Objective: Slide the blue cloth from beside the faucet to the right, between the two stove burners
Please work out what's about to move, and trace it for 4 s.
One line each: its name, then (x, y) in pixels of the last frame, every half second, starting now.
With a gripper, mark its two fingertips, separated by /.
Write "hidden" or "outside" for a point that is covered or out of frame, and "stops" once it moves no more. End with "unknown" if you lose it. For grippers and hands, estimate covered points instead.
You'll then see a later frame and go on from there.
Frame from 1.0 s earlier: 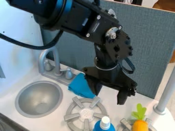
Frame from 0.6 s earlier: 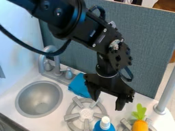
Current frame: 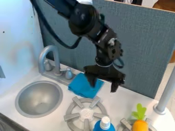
blue cloth: (86, 86) (86, 86) (86, 86) (86, 86) (88, 87) (96, 91) (106, 96) (112, 100) (118, 103)
robot gripper: (93, 87)/(113, 92) (84, 82)/(101, 86) (79, 82)/(94, 84) (77, 84)/(92, 87) (78, 87)/(93, 90) (86, 92)/(102, 94) (96, 97)/(112, 100) (104, 103)/(121, 106) (112, 108)/(129, 113)

